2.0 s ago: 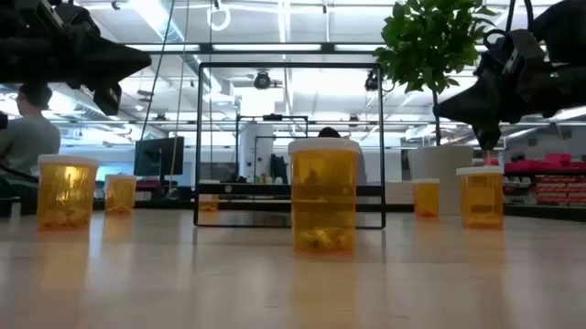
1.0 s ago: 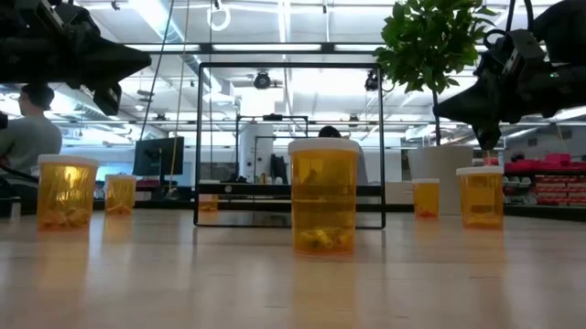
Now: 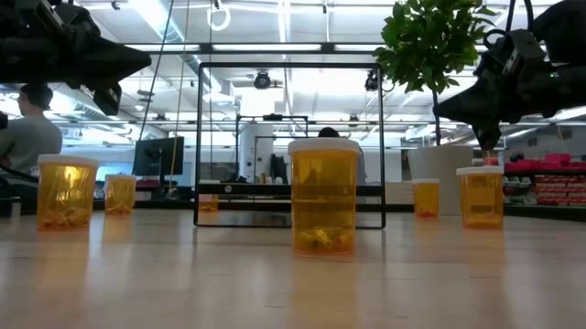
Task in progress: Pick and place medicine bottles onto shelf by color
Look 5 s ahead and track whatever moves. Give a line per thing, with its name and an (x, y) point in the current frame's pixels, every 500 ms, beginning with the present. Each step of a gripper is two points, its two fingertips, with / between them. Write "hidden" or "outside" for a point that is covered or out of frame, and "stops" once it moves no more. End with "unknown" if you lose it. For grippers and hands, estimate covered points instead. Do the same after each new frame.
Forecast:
robot's left gripper: (152, 62)/(150, 59) (151, 59)/(149, 55) (159, 20)/(157, 16) outside outside outside (207, 79)/(224, 68) (185, 120)/(208, 115) (192, 166)/(212, 165) (199, 179)/(218, 179) (203, 185)/(220, 186)
robot's right gripper: (432, 113)/(432, 113) (431, 114)/(430, 115) (412, 16)/(412, 16) outside outside outside outside outside (389, 1)/(389, 2) stops

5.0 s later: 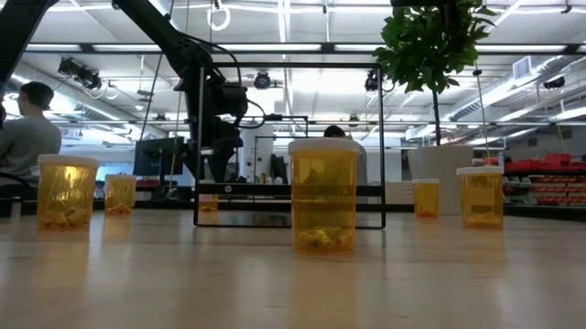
amber pill bottle with white cap: (209, 196) (210, 193) (211, 190) (237, 159) (259, 130) (261, 108) (251, 125) (245, 138) (252, 138) (250, 154) (248, 156)
robot's left gripper: (203, 185)/(220, 186) (206, 185)/(217, 186) (209, 177)/(220, 177) (256, 130)/(267, 127) (258, 122)/(267, 115) (266, 100)/(260, 87) (267, 112)/(241, 110) (269, 121)/(238, 122) (268, 122)/(235, 124) (267, 139)/(231, 139) (265, 137)/(227, 138)
robot's right gripper: (390, 5)/(390, 5) (390, 4)/(390, 5) (390, 4)/(390, 5) (390, 4)/(390, 5) (391, 7)/(392, 8) (396, 14)/(396, 15) (399, 11)/(399, 11) stops

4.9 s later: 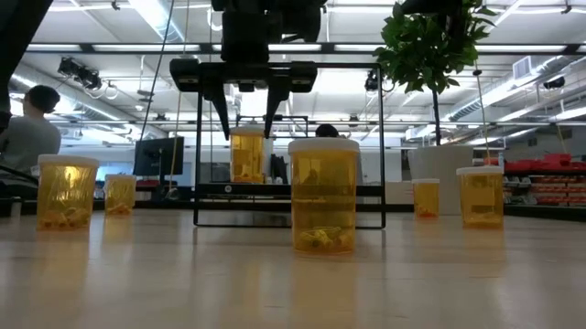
robot's left gripper: (264, 138)/(228, 138) (268, 137)/(225, 137) (271, 140)/(229, 139) (265, 135)/(226, 134) (260, 95)/(227, 96) (246, 38)/(236, 37) (246, 20)/(252, 8) stops
robot's right gripper: (401, 11)/(401, 12) (401, 11)/(401, 12) (401, 11)/(401, 12) (399, 9)/(399, 10) (400, 10)/(400, 11) (447, 69)/(446, 85) (474, 130)/(459, 142) (490, 165)/(476, 176) (501, 179)/(482, 186) (494, 183)/(478, 187) (493, 186)/(479, 190)

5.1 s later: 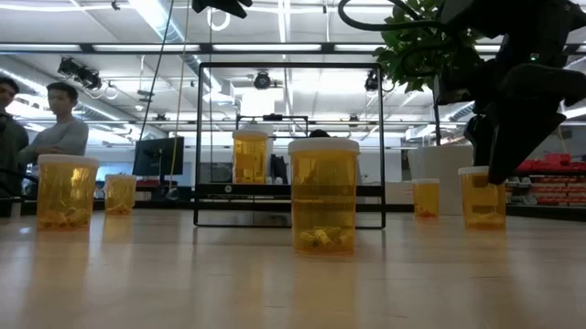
amber pill bottle with white cap: (483, 197) (483, 197) (477, 190) (472, 183) (426, 135) (361, 104) (335, 115) (329, 133) (324, 150) (333, 154) (333, 146)
robot's left gripper: (246, 18)/(251, 7) (244, 20)/(249, 9) (243, 20)/(248, 9) (241, 21)/(247, 10) (241, 22)/(246, 10) (240, 25)/(245, 16) (233, 32)/(239, 25) (239, 29)/(246, 22) stops
robot's right gripper: (492, 186)/(478, 190) (480, 182)/(470, 186) (486, 187)/(475, 190) (482, 185)/(475, 188) (431, 123)/(435, 132) (347, 79)/(359, 93) (322, 104)/(343, 117) (312, 124)/(339, 136) (308, 143)/(336, 152) (317, 148)/(347, 156) (317, 138)/(348, 148)

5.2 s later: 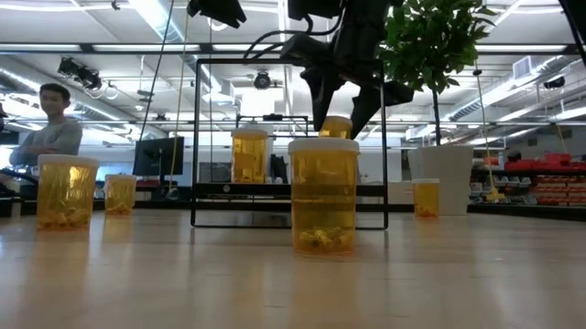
amber pill bottle with white cap: (332, 143) (326, 157) (328, 158) (330, 158) (328, 158) stops
robot's left gripper: (240, 28)/(246, 22) (240, 28)/(246, 22) (240, 28)/(246, 22) (240, 28)/(246, 22) (240, 28)/(246, 22) (240, 28)/(246, 22) (239, 28)/(246, 22) (239, 29)/(245, 23) (233, 35)/(240, 29) (235, 32)/(244, 22) (244, 20)/(253, 7)
robot's right gripper: (319, 131)/(349, 142) (319, 134)/(354, 146) (309, 107)/(343, 123) (327, 144)/(354, 152) (335, 157)/(358, 167) (321, 153)/(344, 165) (322, 150)/(344, 163) (337, 155)/(359, 164) (365, 155)/(388, 159) (401, 126)/(416, 131) (450, 135)/(464, 141)

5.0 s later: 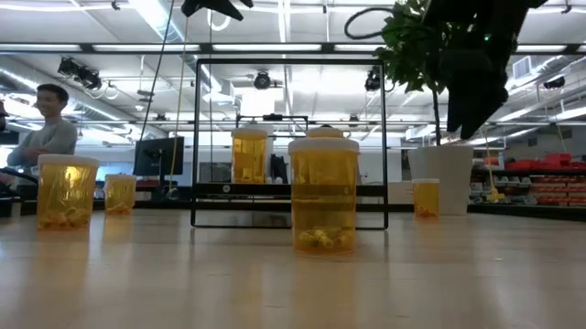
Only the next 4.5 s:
robot's left gripper: (244, 20)/(253, 7) (246, 17)/(256, 4) (250, 12)/outside (255, 6)/outside stops
robot's right gripper: (450, 135)/(464, 141) (417, 146)/(437, 152) (412, 161)/(438, 165) (411, 178)/(440, 178) (408, 187)/(437, 186) (411, 186)/(437, 187) (413, 186)/(436, 187) (413, 185)/(433, 187) (386, 152)/(404, 157) (398, 150)/(414, 152)

